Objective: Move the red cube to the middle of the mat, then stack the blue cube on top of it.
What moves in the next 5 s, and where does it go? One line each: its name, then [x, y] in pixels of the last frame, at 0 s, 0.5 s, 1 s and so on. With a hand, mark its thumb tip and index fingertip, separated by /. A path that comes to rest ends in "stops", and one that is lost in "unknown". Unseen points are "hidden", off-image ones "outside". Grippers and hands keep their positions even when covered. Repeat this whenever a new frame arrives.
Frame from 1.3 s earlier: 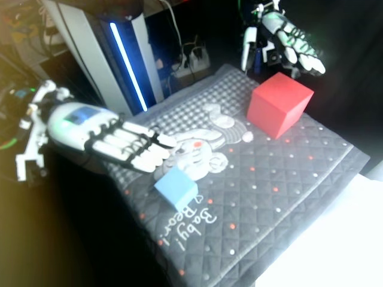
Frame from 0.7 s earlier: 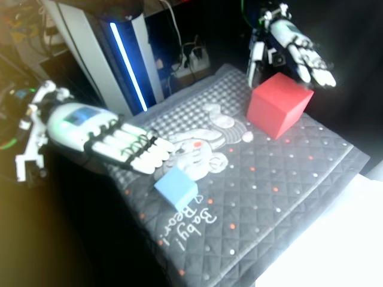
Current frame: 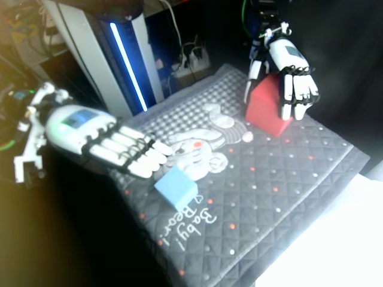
red cube: [276, 104] [260, 100] [240, 114] [225, 129] [222, 132] stops
light blue cube: [177, 188] [177, 188] [177, 188] [177, 188] [177, 188] [177, 188] [176, 170] [182, 140] [205, 102] [212, 101] [214, 103]
left robot hand: [130, 148]/[172, 152] [131, 147]/[173, 151] [131, 148]/[172, 153] [130, 149]/[171, 154] [137, 157]/[180, 164] [155, 174]/[199, 192] [159, 161]/[197, 169] [166, 134]/[200, 127] [188, 103]/[227, 78] [195, 102]/[238, 81] [197, 104]/[246, 90]
right robot hand: [245, 102]/[285, 118] [228, 92]/[261, 98] [210, 101]/[237, 115] [198, 104]/[232, 126] [213, 84]/[268, 91] [230, 72]/[298, 63] [233, 69]/[312, 67] [236, 67]/[324, 72] [241, 67]/[330, 69] [247, 70]/[333, 68] [248, 72]/[335, 67]

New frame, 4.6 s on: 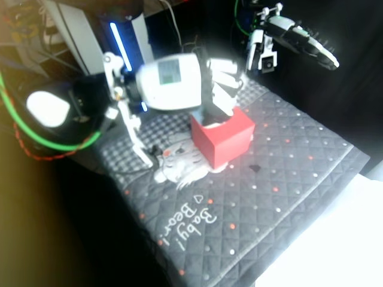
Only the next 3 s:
left robot hand: [195, 104]/[239, 85] [197, 104]/[247, 91] [200, 103]/[256, 97] [199, 104]/[256, 97] [190, 101]/[247, 90] [155, 99]/[212, 82] [105, 100]/[159, 74]
right robot hand: [248, 71]/[334, 68] [248, 72]/[335, 67] [247, 72]/[336, 66] [247, 73]/[337, 65] [246, 72]/[338, 63] [246, 72]/[339, 56] [245, 72]/[341, 48]

